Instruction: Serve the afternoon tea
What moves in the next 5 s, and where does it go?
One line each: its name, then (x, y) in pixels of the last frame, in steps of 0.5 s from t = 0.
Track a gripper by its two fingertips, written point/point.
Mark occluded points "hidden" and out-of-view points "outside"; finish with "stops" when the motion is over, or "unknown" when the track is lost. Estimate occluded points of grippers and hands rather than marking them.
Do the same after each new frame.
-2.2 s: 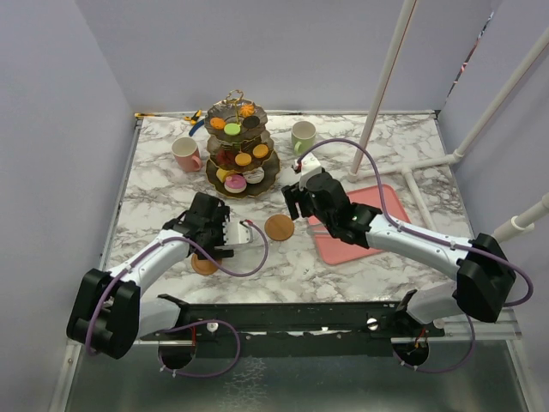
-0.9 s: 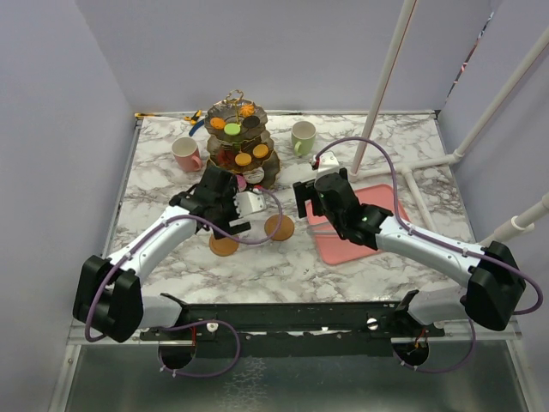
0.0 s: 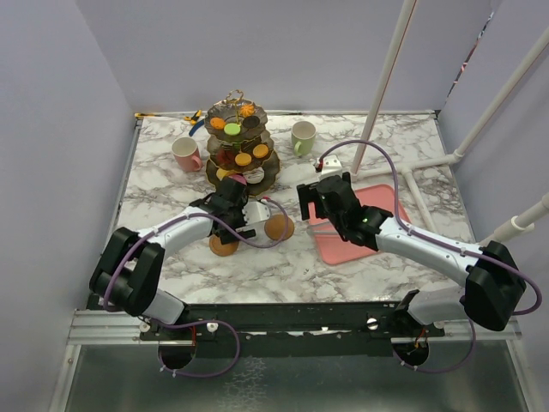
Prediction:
round wooden coaster: (224, 243) (237, 232) (242, 233) stops
green mug: (303, 137) (303, 137) (303, 137) (303, 137) hidden hidden hidden (312, 158) (281, 194) (280, 214) (281, 216)
robot's left gripper: (226, 208)/(233, 235) (239, 197)/(247, 224) (247, 201)/(258, 227) (226, 159)/(246, 182) (210, 159)/(233, 180) (206, 153)/(232, 174) (201, 145)/(228, 166) (198, 142)/(227, 162) stops
robot's right gripper: (303, 201)/(332, 193) (308, 202)/(338, 196) (312, 201)/(342, 195) (301, 178)/(329, 174) (290, 147)/(314, 147) (293, 146)/(309, 148) (307, 150)/(310, 151) (316, 166)/(319, 166) (289, 206)/(291, 205) (287, 224)/(290, 222) (287, 228)/(289, 227)

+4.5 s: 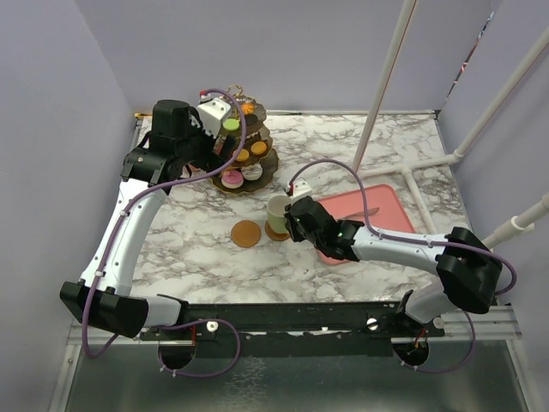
three-tier dessert stand: (241, 148) (241, 148) (241, 148) (241, 148) (241, 148) (241, 148) (241, 148) (242, 148) (244, 148) (257, 147) (281, 147)
robot's left gripper: (197, 140)/(226, 159) (197, 140)/(226, 159) (197, 134)/(226, 153) (197, 129)/(227, 148) (193, 128)/(224, 146) (200, 92)/(231, 104) (220, 88)/(243, 98) (233, 92)/(241, 97) (240, 92)/(241, 92) (260, 89)/(260, 89) (288, 91)/(288, 91)
robot's right gripper: (287, 224)/(290, 223) (287, 228)/(289, 227) (294, 236)/(299, 233) (292, 229)/(300, 226) (285, 229)/(308, 220) (287, 205)/(315, 196) (293, 204)/(321, 195) (295, 204)/(323, 195) (296, 203)/(324, 195) (299, 201)/(328, 193) (304, 203)/(332, 195)

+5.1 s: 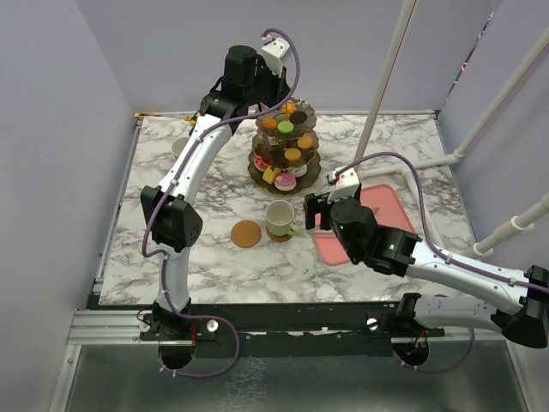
pink mug: (187, 154) (187, 154) (187, 154) (187, 154) (187, 154) (190, 156) (202, 166) (214, 175) (218, 178) (220, 181) (230, 200)
robot's left gripper: (290, 91)/(290, 91) (271, 72)/(297, 88) (179, 80)/(210, 92) (159, 129)/(185, 135) (166, 138)/(179, 141) (177, 147)/(178, 147) (182, 159)/(182, 159) (209, 171)/(209, 171) (214, 174)/(214, 174) (211, 173)/(214, 174) (195, 154)/(225, 160)
robot's right gripper: (305, 203)/(334, 195) (306, 204)/(335, 197) (306, 205)/(335, 197) (304, 201)/(337, 194) (301, 203)/(333, 197) (291, 200)/(322, 193) (260, 206)/(284, 191) (228, 210)/(246, 189) (230, 209)/(240, 196) (234, 197)/(236, 194) (252, 227)/(254, 225)

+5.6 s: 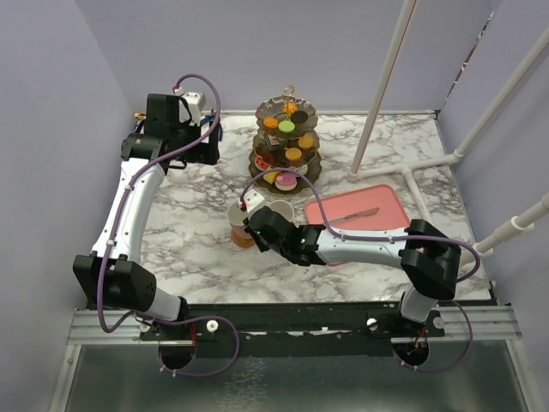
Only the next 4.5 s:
robot's left gripper: (188, 151)/(219, 155) (184, 147)/(215, 151) (184, 146)/(215, 151) (184, 146)/(215, 150) (179, 144)/(211, 147) (170, 156)/(199, 158) (177, 189)/(204, 190) (177, 186)/(204, 186) (177, 197)/(204, 197) (178, 189)/(206, 189)
robot's right gripper: (252, 233)/(255, 231) (251, 237)/(254, 235) (249, 239)/(252, 236) (242, 246)/(260, 232) (236, 230)/(262, 211) (317, 183)/(346, 184) (384, 193)/(413, 204) (393, 190)/(422, 200) (391, 187)/(419, 195) (387, 185)/(415, 191)

